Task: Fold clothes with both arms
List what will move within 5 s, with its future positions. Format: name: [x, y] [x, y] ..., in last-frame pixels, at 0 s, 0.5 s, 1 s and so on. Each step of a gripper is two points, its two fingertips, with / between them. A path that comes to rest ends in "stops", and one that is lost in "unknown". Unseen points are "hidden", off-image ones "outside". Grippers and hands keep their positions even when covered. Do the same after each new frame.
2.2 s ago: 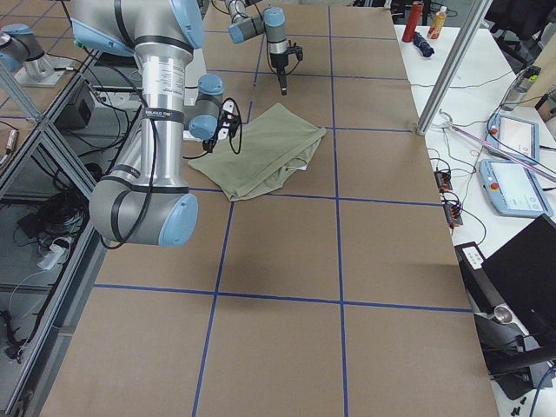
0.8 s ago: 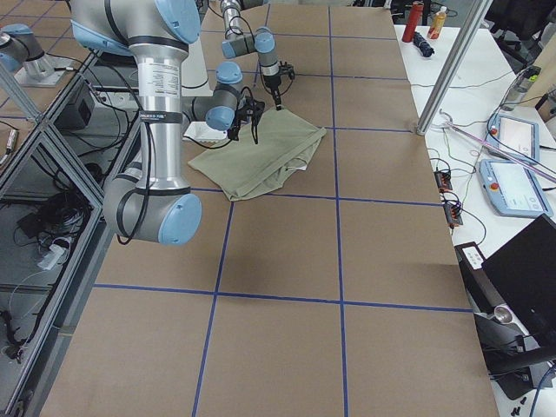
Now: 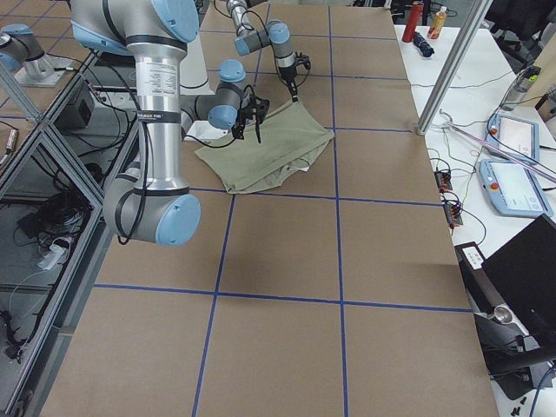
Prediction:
olive green shirt: [269, 148] [293, 139] [307, 134] [316, 133] stops
robot's left gripper: [295, 101]/[295, 101] [328, 98]/[328, 99] [360, 101]/[360, 102] [370, 105]/[370, 106] [372, 90]/[374, 96] [357, 71]/[357, 78] [351, 65]/[351, 72] stops
robot's right gripper: [250, 120]/[242, 138] [257, 116]/[248, 134] [260, 111]/[252, 130] [264, 112]/[256, 131] [272, 118]/[266, 136] [275, 126]/[272, 140] [269, 138]/[269, 151] [265, 139]/[266, 151] [265, 142]/[267, 155] [270, 151]/[273, 163] [274, 152]/[277, 165]

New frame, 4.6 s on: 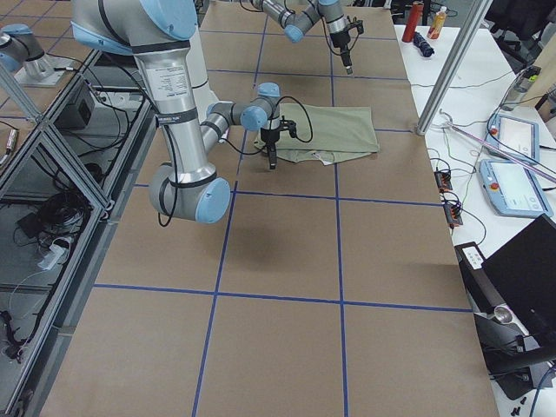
robot's right gripper: [270, 156]/[273, 168] [278, 146]/[281, 159] [278, 135]/[282, 148] [274, 138]/[278, 149] [278, 140]/[280, 146] [279, 140]/[281, 145] [280, 145]/[280, 145] [278, 147]/[278, 147] [276, 153]/[277, 156] [281, 135]/[285, 148] [286, 133]/[290, 145]

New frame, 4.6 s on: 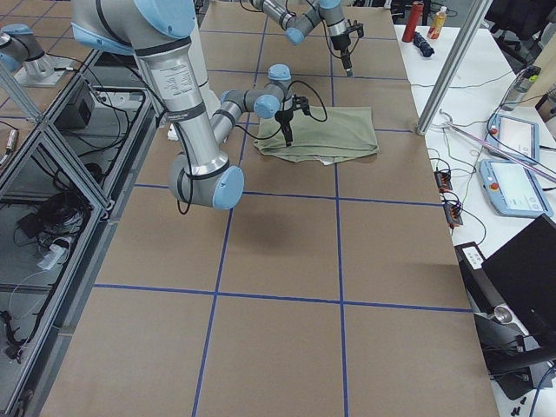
robot's right gripper: [284, 132]/[288, 146] [287, 136]/[290, 146] [288, 141]/[289, 144] [286, 139]/[288, 143] [284, 140]/[285, 144] [284, 141]/[285, 144] [285, 143]/[285, 143] [289, 146]/[289, 146] [287, 158]/[287, 158] [289, 145]/[292, 156] [297, 127]/[301, 142]

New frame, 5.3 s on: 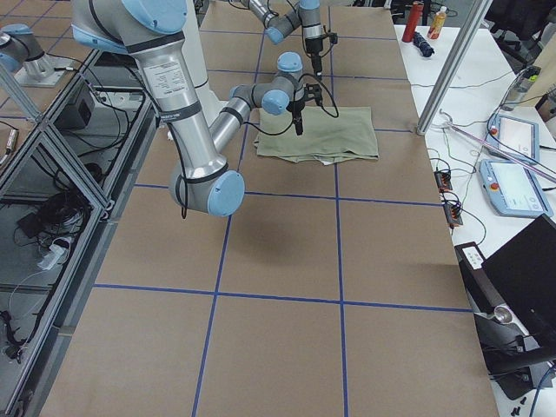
robot's left gripper: [316, 78]/[319, 82] [279, 96]/[285, 100] [268, 102]/[273, 108] [267, 103]/[272, 108] [263, 103]/[267, 108] [261, 104]/[264, 109] [261, 104]/[264, 109] [262, 107]/[263, 108] [261, 103]/[261, 103] stops
robot's right gripper: [296, 118]/[299, 134] [293, 109]/[295, 127] [292, 108]/[294, 125] [292, 108]/[293, 126] [292, 108]/[293, 126] [292, 109]/[293, 126] [292, 109]/[293, 126] [292, 109]/[293, 127] [280, 116]/[277, 133] [266, 124]/[257, 138] [261, 136]/[249, 149]

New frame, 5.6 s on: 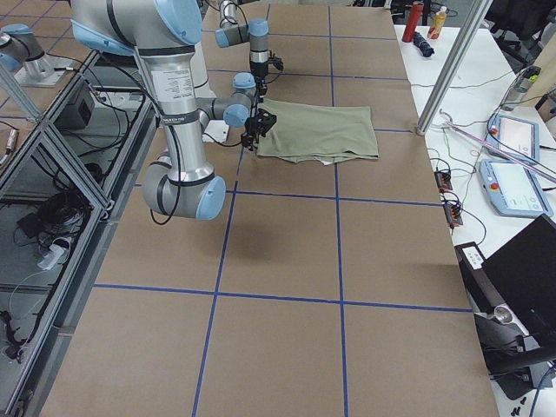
olive green shirt: [317, 132] [317, 132] [317, 132] [316, 132] [313, 131] [307, 130] [301, 128] [298, 128] [302, 129] [312, 129] [314, 129]
robot's left gripper: [260, 102]/[261, 103] [260, 103]/[261, 103] [260, 103]/[261, 103] [260, 103]/[261, 103] [260, 103]/[260, 103] [260, 102]/[261, 102] [255, 91]/[255, 91] [242, 85]/[242, 85] [264, 83]/[264, 83] [298, 87]/[298, 88] [322, 89]/[322, 89]
robot's right gripper: [263, 138]/[251, 150] [262, 139]/[251, 152] [262, 141]/[251, 153] [261, 144]/[253, 153] [258, 146]/[256, 149] [259, 137]/[259, 137] [251, 127]/[250, 127] [240, 115]/[240, 116] [268, 118]/[268, 119] [310, 123]/[310, 124] [332, 126]/[331, 127]

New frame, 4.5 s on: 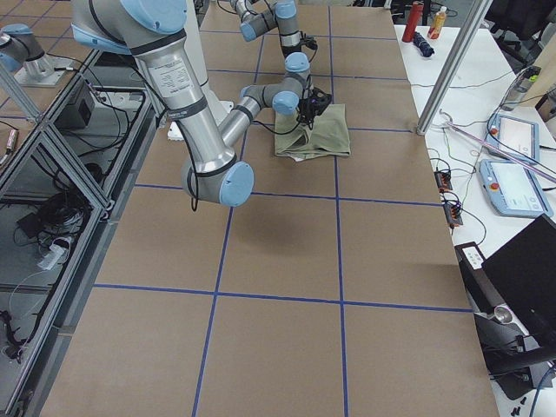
robot's left gripper: [298, 88]/[298, 88] [322, 89]/[323, 89] [338, 89]/[343, 92] [347, 74]/[355, 80] [361, 33]/[364, 41] outside/[347, 4] outside outside outside stops
robot's right gripper: [311, 123]/[311, 124] [332, 126]/[331, 127] [341, 131]/[338, 135] [357, 131]/[349, 145] [384, 164]/[383, 183] [373, 207]/[381, 230] [346, 226]/[356, 252] [331, 244]/[336, 272] [324, 252]/[324, 282] [310, 270]/[307, 301] [308, 273]/[304, 304]

